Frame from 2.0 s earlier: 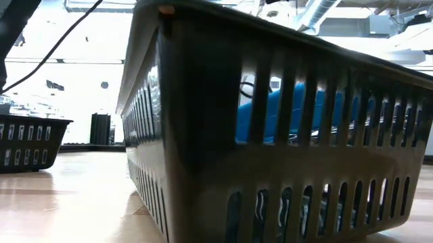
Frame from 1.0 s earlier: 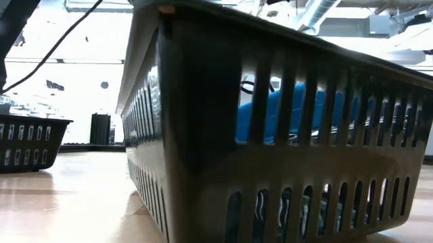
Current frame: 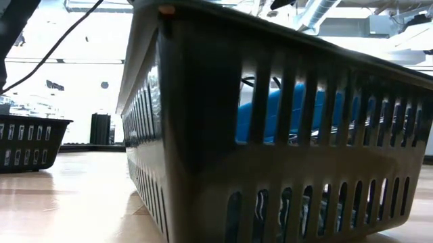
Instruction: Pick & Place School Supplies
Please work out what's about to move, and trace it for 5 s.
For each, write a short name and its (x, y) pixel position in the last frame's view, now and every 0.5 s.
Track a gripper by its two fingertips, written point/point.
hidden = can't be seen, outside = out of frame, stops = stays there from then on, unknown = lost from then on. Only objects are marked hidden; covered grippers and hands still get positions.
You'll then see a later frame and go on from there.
flat green bar: hidden hidden hidden hidden hidden hidden hidden hidden hidden (14, 113) (26, 101)
left gripper: (186, 148)/(206, 148) (185, 141)/(205, 141) (179, 133)/(199, 133) (169, 128)/(189, 128) (166, 142)/(186, 142) (169, 148)/(186, 148) (171, 152)/(183, 152) (172, 150)/(180, 150) (167, 126)/(176, 126) (63, 120)/(69, 117) (16, 107)/(20, 103)
right gripper: (271, 9)/(292, 5) (267, 5)/(284, 1) outside outside outside outside outside outside outside outside outside

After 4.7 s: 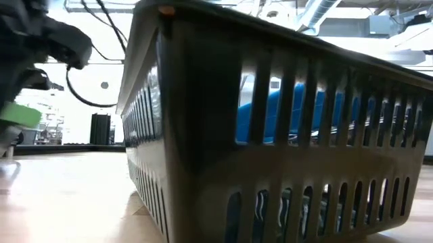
black slotted plastic basket: hidden hidden hidden hidden hidden (46, 143) (55, 143) (58, 143) stops
flat green bar: (14, 113) (35, 93) (48, 81) hidden hidden hidden (88, 137) (87, 146) (87, 155) stops
left gripper: (1, 122)/(5, 116) (25, 98)/(30, 95) (39, 84)/(45, 82) outside outside (49, 150)/(56, 148) (79, 144)/(85, 143) (90, 110)/(105, 108) (106, 68)/(128, 66) (160, 55)/(184, 55) (203, 89)/(227, 89)

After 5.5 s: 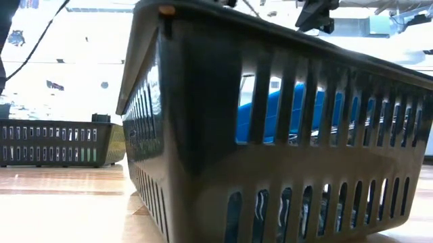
left gripper: (203, 115)/(227, 115) (206, 133)/(230, 133) (208, 141)/(232, 141) (213, 147)/(233, 147) (216, 152)/(233, 152) (215, 151)/(232, 151) (214, 150)/(231, 150) outside outside outside outside
right gripper: (296, 26)/(302, 32) (292, 23)/(297, 29) (285, 13)/(287, 21) (281, 7)/(283, 14) (280, 5)/(283, 12) (281, 5)/(283, 13) (282, 5)/(283, 14) (284, 18)/(287, 26) (286, 40)/(295, 45) (281, 71)/(296, 74) (250, 122)/(271, 126)

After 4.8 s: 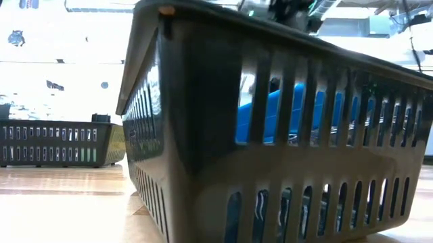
flat green bar: hidden hidden hidden hidden hidden hidden hidden hidden hidden (64, 97) (24, 134)
right gripper: (260, 111)/(281, 115) (233, 138)/(257, 142) (227, 150)/(247, 152) (227, 154)/(241, 156) (213, 147)/(224, 149) (196, 138)/(204, 140) (178, 118)/(184, 122) (159, 84)/(164, 89) (104, 78)/(111, 85) (71, 72)/(80, 83) (72, 66)/(80, 85)

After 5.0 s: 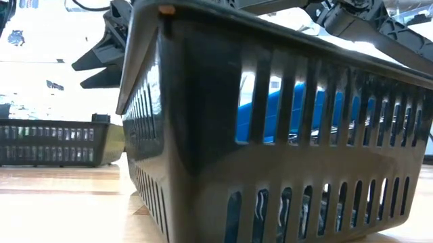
flat green bar: (24, 134) (24, 153) stops
left gripper: outside outside outside (200, 88)/(220, 88) (198, 94)/(218, 94) (195, 103)/(215, 103) (193, 111)/(213, 111) stops
right gripper: (72, 66)/(80, 85) (95, 11)/(98, 35) (145, 39)/(151, 63) (230, 56)/(246, 69) (278, 80)/(299, 85) (297, 112)/(319, 115) (311, 145)/(335, 145) (306, 155)/(326, 155) (297, 155)/(316, 155) (295, 155)/(306, 155) (289, 134)/(299, 134)

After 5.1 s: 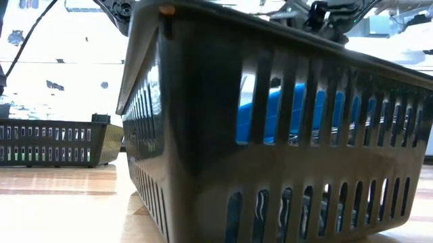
left gripper: (193, 111)/(213, 111) (193, 111)/(213, 111) (193, 111)/(213, 111) (196, 122)/(216, 122) (200, 128)/(220, 128) (200, 132)/(220, 132) (198, 132)/(217, 130) (185, 132)/(202, 122) (165, 134)/(182, 110) (160, 131)/(178, 100) (156, 128)/(175, 91)
right gripper: (288, 128)/(298, 128) (281, 118)/(291, 118) (254, 57)/(264, 61) (279, 3)/(286, 6) (352, 98)/(365, 98) (325, 142)/(342, 142) (286, 151)/(303, 151) (244, 144)/(260, 145) (202, 127)/(215, 131) (196, 123)/(207, 126) (189, 118)/(200, 122)

